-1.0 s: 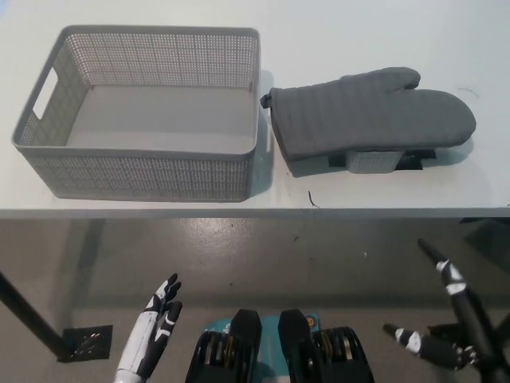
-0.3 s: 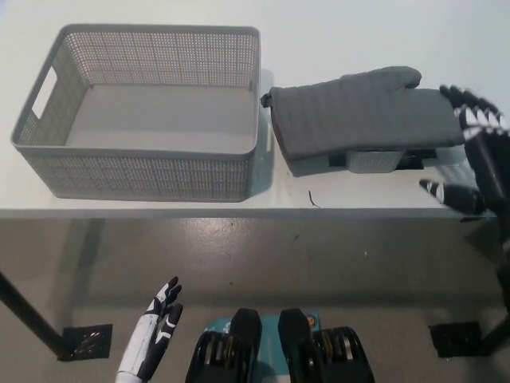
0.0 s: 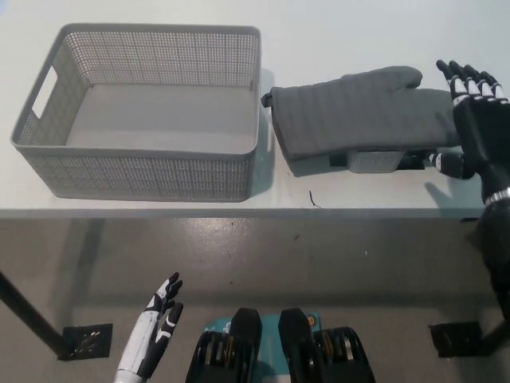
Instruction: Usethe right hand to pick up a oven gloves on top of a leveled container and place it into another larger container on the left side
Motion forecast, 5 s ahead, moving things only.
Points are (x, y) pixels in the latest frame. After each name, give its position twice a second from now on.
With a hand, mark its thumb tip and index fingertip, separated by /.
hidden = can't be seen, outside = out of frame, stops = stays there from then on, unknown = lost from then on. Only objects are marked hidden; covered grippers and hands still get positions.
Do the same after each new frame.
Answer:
grey quilted oven mitt: (367, 114) (367, 114) (363, 111) (356, 98) (370, 72) (386, 49) hidden hidden hidden (151, 84) (152, 88)
left robot hand: (180, 304)/(178, 273) (182, 305)/(178, 271) (182, 305)/(178, 271) (182, 306)/(180, 272) (182, 306)/(180, 272) (182, 293)/(179, 259) (180, 279)/(177, 244) (181, 282)/(178, 247) (183, 288)/(181, 253) (186, 290)/(184, 255) (189, 292)/(186, 257)
right robot hand: (426, 158)/(438, 62) (430, 167)/(441, 82) (419, 147)/(430, 57) (406, 127)/(405, 89) (406, 116)/(404, 98) (416, 105)/(418, 82) outside outside (161, 7)/(191, 0) (176, 23)/(200, 0) outside

